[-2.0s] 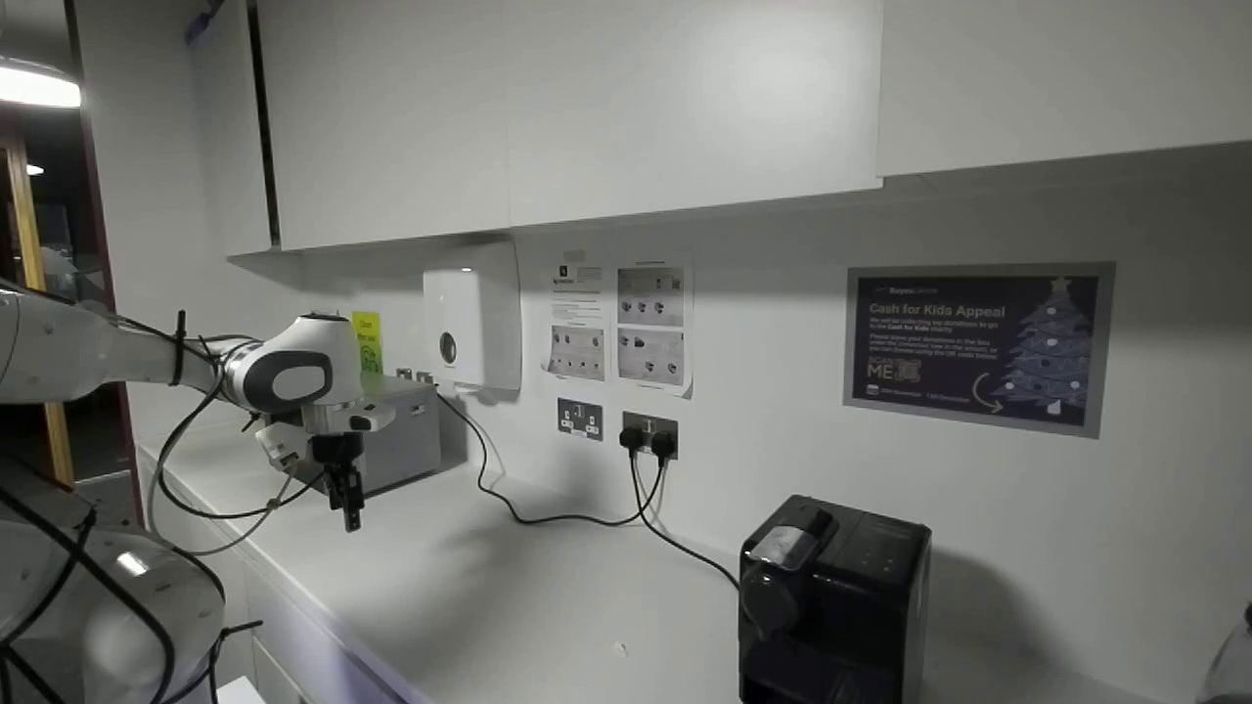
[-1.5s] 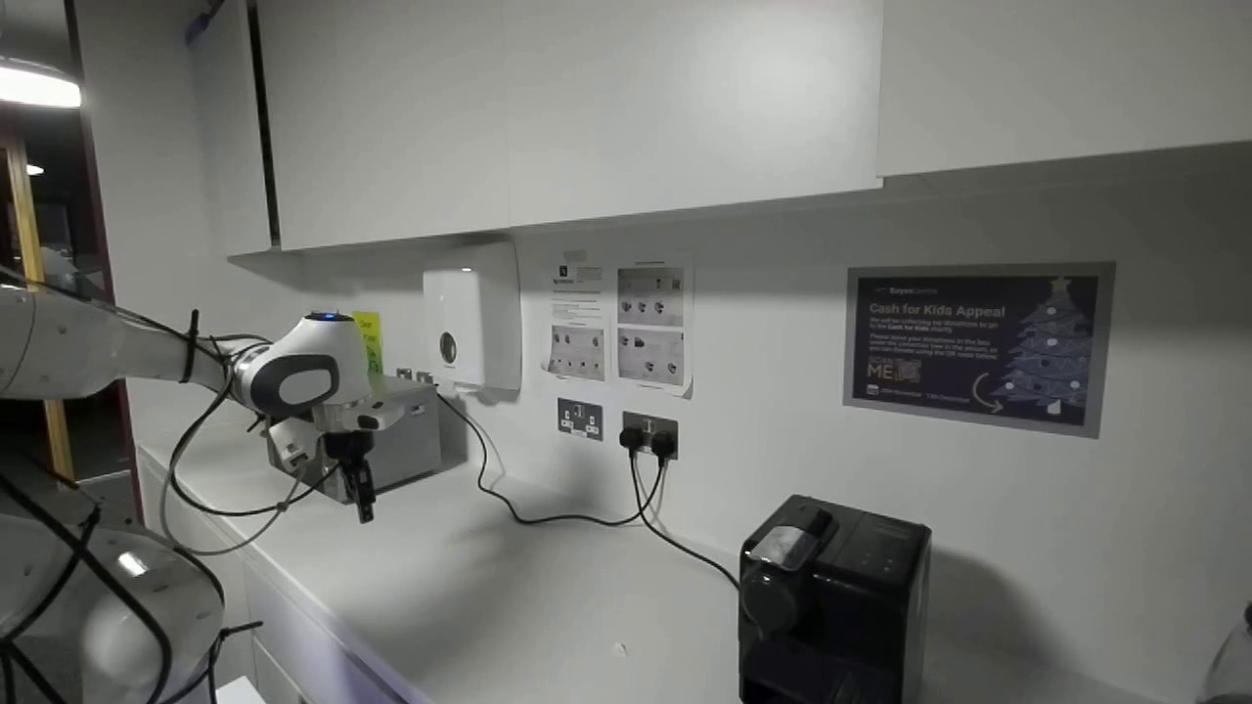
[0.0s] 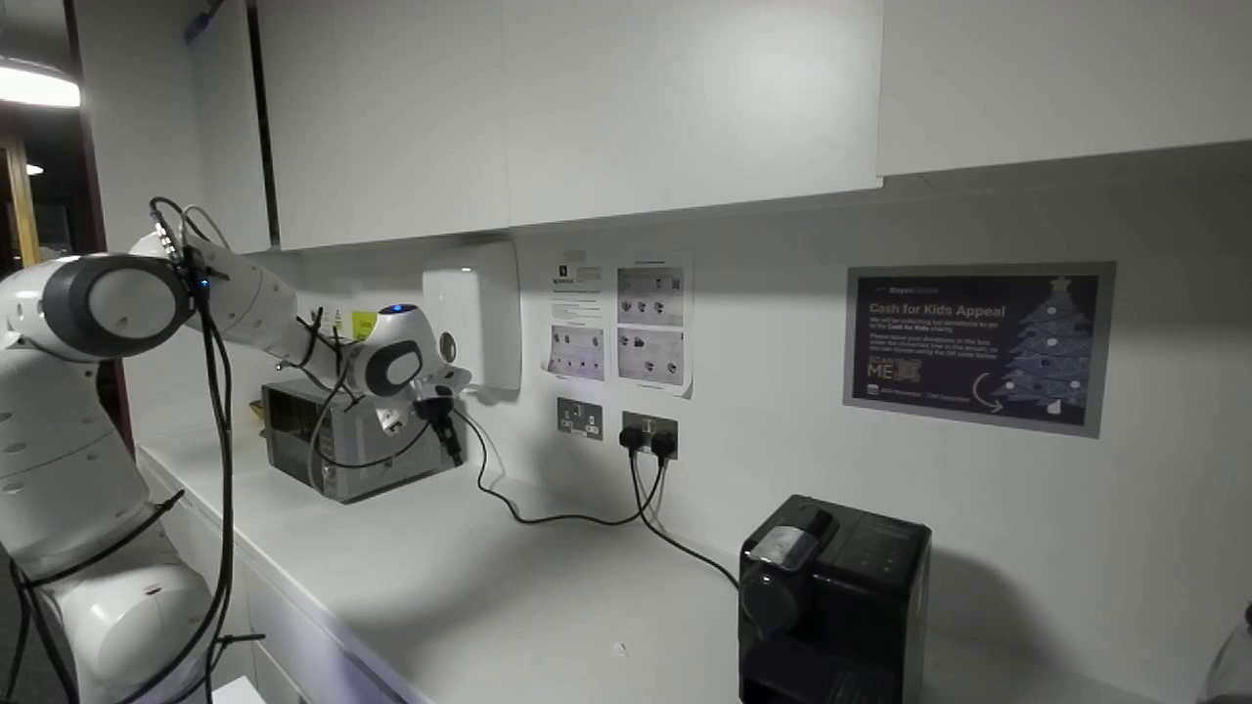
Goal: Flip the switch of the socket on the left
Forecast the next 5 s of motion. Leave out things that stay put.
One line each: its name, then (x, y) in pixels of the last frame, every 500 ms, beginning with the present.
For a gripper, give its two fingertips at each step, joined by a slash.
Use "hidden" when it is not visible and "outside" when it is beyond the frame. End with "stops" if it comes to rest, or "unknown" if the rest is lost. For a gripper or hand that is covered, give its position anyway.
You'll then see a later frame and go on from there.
gripper: (460, 464)/(449, 445) (496, 441)/(486, 422) (521, 441)/(512, 421) (536, 438)/(525, 421) (545, 438)/(530, 425) (536, 451)/(521, 437) (531, 463)/(512, 448) (538, 446)/(517, 433) (552, 432)/(530, 420) stops

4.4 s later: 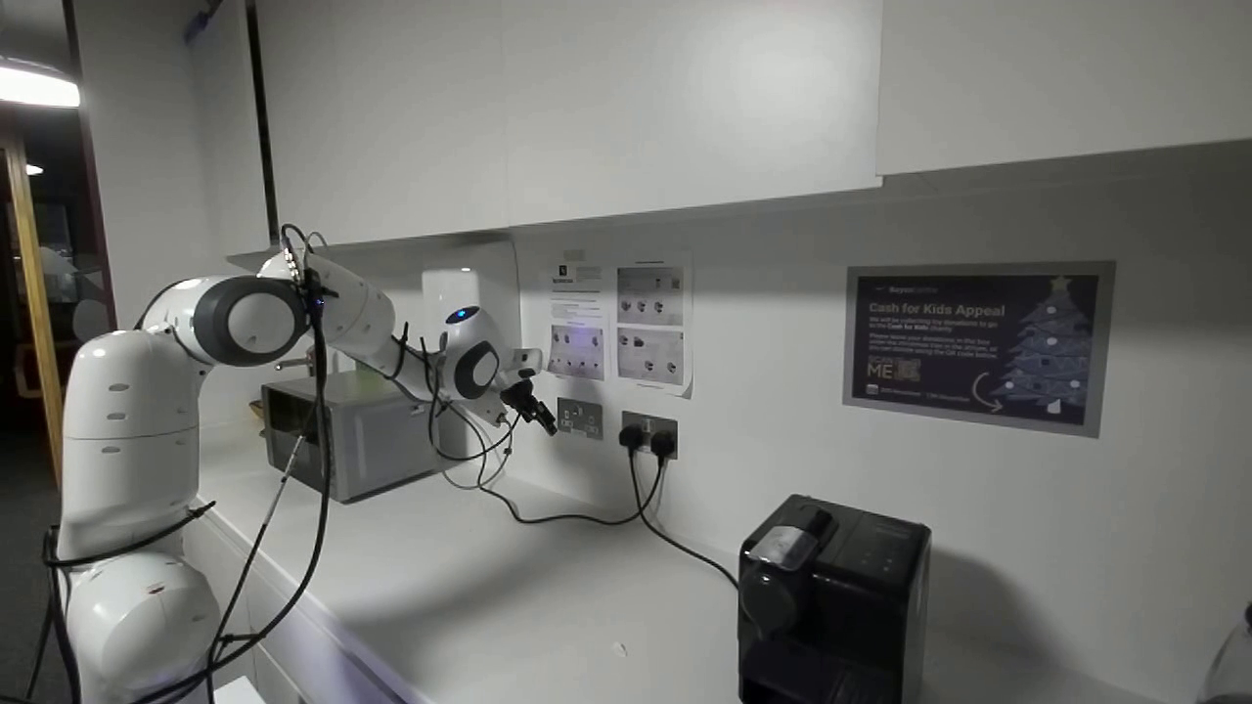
gripper: (554, 432)/(532, 420) (554, 432)/(532, 420) (554, 432)/(532, 420) (554, 433)/(533, 422) (550, 433)/(541, 428) (553, 425)/(553, 425) (562, 416)/(562, 416) (571, 415)/(570, 414) stops

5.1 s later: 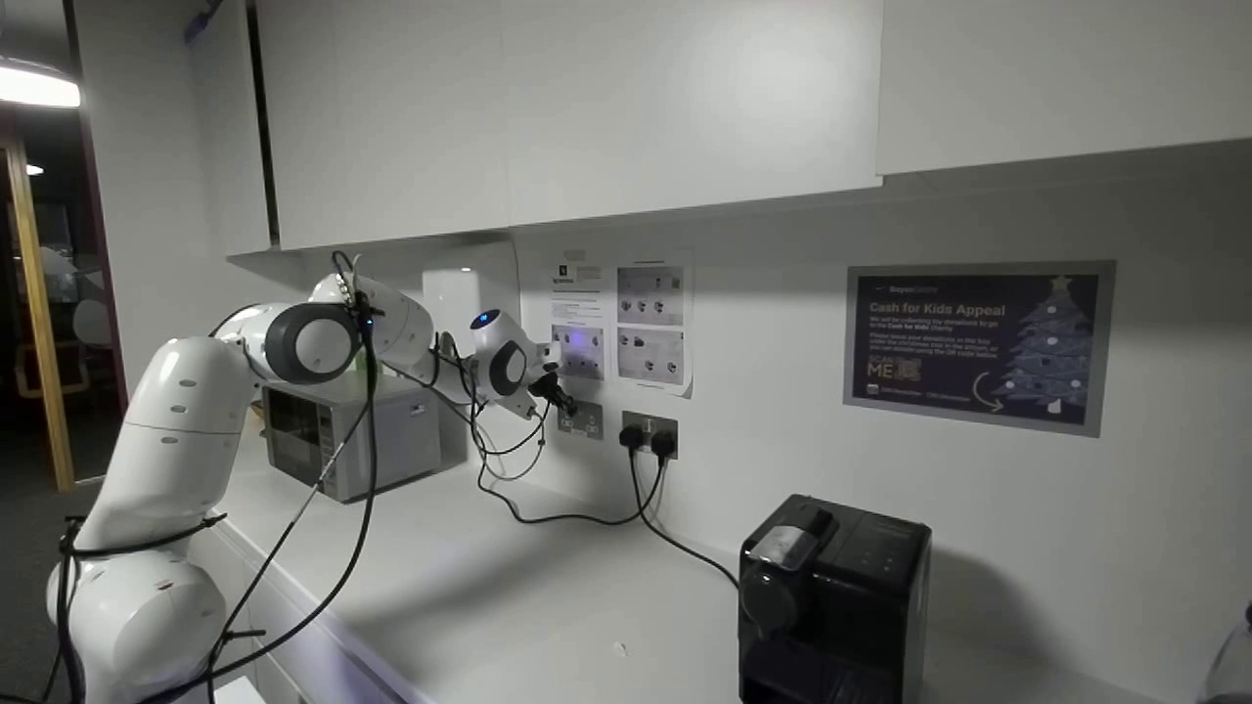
gripper: (573, 415)/(573, 415) (573, 419)/(573, 419) (572, 424)/(572, 424) (561, 433)/(561, 433) (548, 440)/(548, 440) (534, 450)/(534, 450) (520, 454)/(519, 454) (507, 456)/(507, 456) (497, 458)/(497, 458) (489, 459)/(488, 459) (478, 462)/(478, 462)

